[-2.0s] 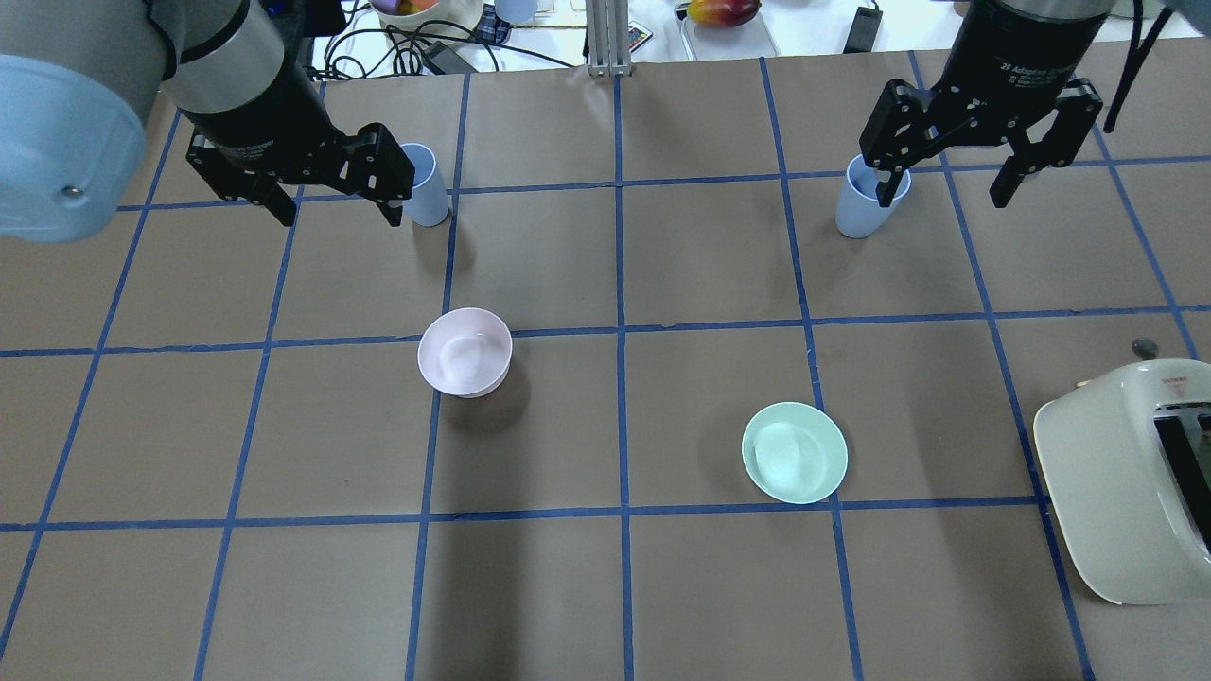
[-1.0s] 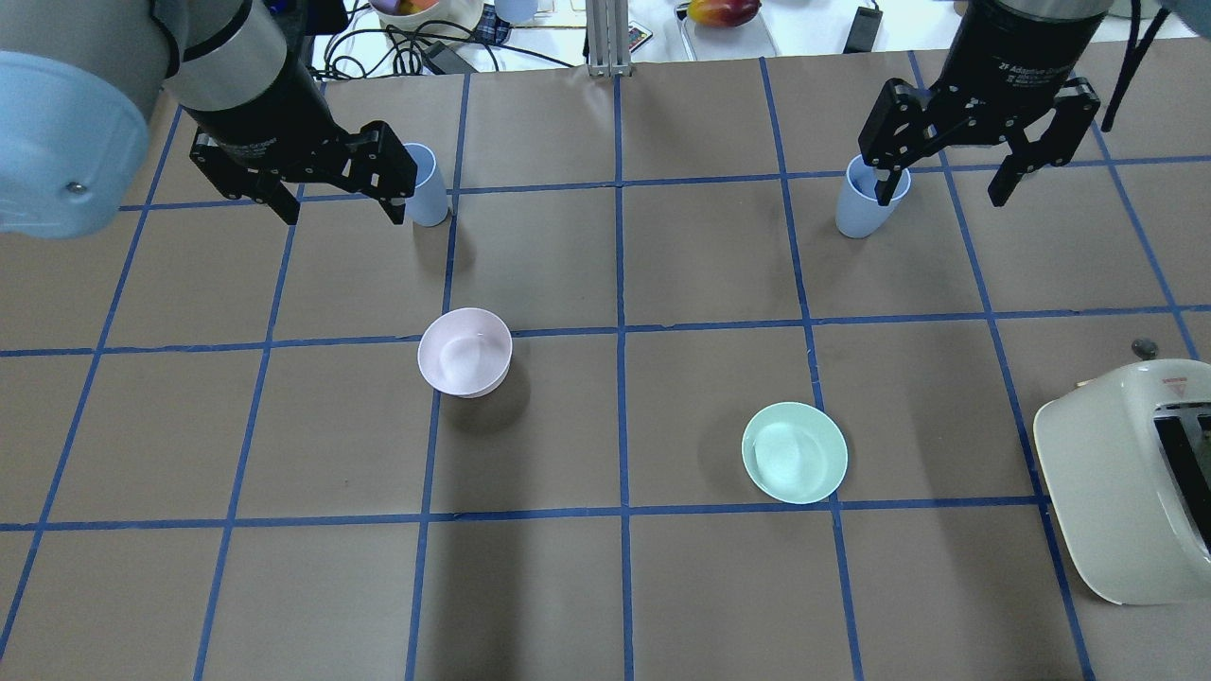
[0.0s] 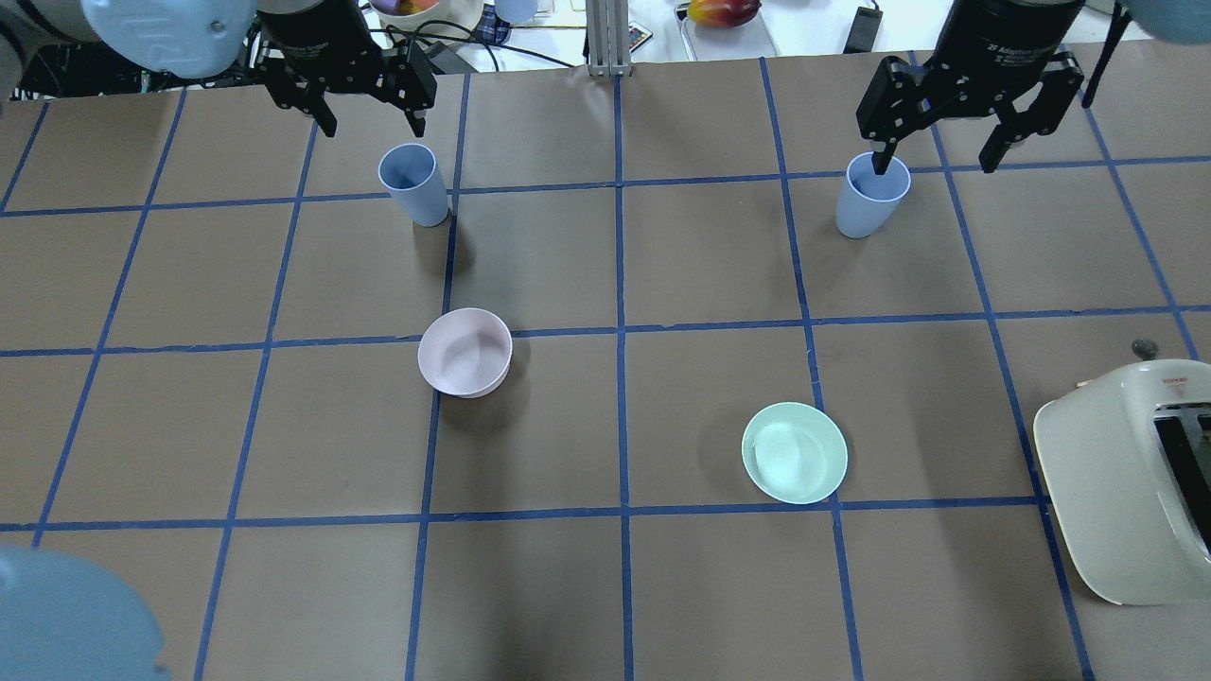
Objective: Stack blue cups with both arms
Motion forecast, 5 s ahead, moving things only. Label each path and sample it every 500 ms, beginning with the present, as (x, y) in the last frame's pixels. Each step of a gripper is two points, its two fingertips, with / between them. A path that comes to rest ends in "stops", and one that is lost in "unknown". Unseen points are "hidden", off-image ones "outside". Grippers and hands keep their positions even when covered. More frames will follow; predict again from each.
blue cup: (414, 183) (414, 183) (414, 183) (414, 183) (407, 182) (443, 176) (520, 191) (582, 212) (606, 232) stops
blue cup: (872, 195) (872, 195) (872, 195) (872, 195) (872, 195) (875, 192) (882, 182) (877, 164) (858, 162) (806, 159) (736, 154)
robot's left gripper: (336, 131)/(417, 131) (373, 137)/(441, 136) (395, 162)/(451, 161) (419, 172)/(436, 172) (425, 166)/(428, 166) (454, 154)/(456, 154) (546, 176)/(548, 176) (613, 192)/(615, 192) (629, 223)/(632, 223) (603, 198)/(650, 193) (490, 199)/(575, 198)
robot's right gripper: (880, 168)/(978, 167) (889, 139)/(974, 136) (886, 151)/(959, 149) (877, 175)/(945, 174) (869, 197)/(932, 196) (889, 204)/(908, 204) (907, 185)/(910, 185) (902, 166)/(905, 166) (882, 168)/(885, 168) (852, 162)/(856, 162) (774, 157)/(778, 158)

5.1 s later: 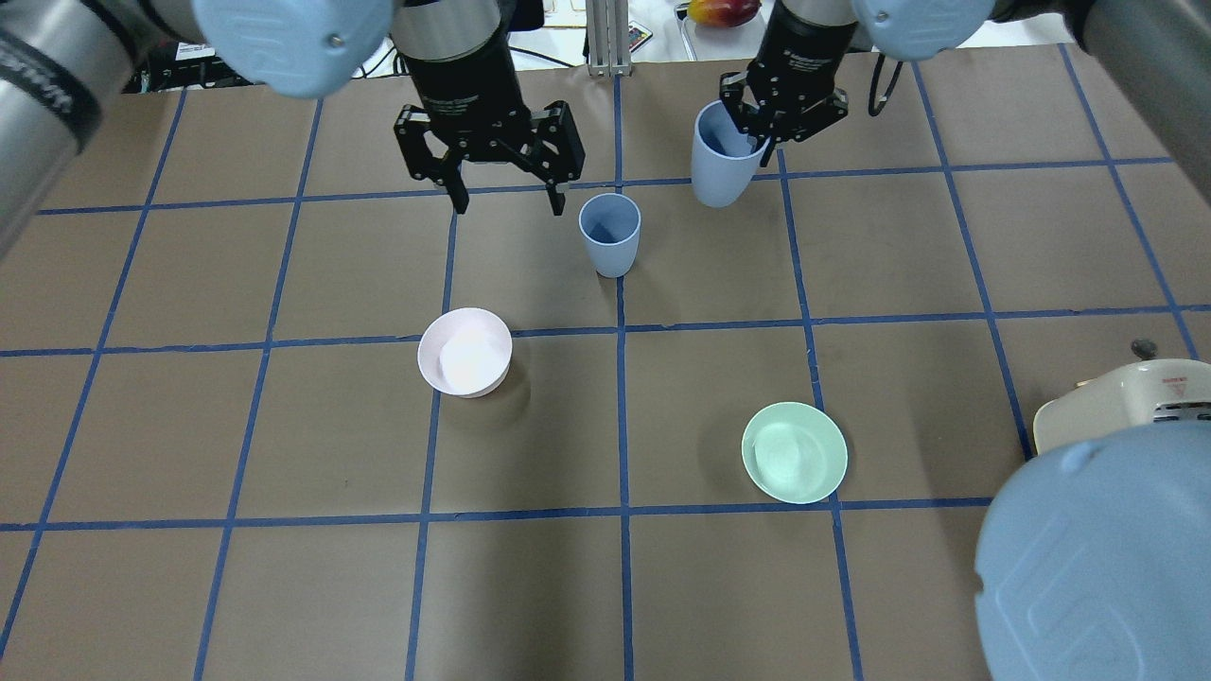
blue cup: (727, 153) (625, 184) (604, 200) (604, 204) (605, 204) (608, 192) (615, 186) (617, 189) (621, 200) stops
robot's left gripper: (472, 209)/(559, 208) (374, 266)/(463, 272) (349, 239)/(442, 240) stops
robot's right gripper: (756, 161)/(760, 162) (650, 196)/(654, 197) (633, 208)/(637, 209) (631, 215)/(635, 216) (634, 214)/(637, 215) (639, 201)/(643, 201) (646, 194)/(650, 195) (639, 185)/(653, 189) (630, 156)/(702, 177) (739, 147)/(826, 158) (834, 182)/(932, 187)

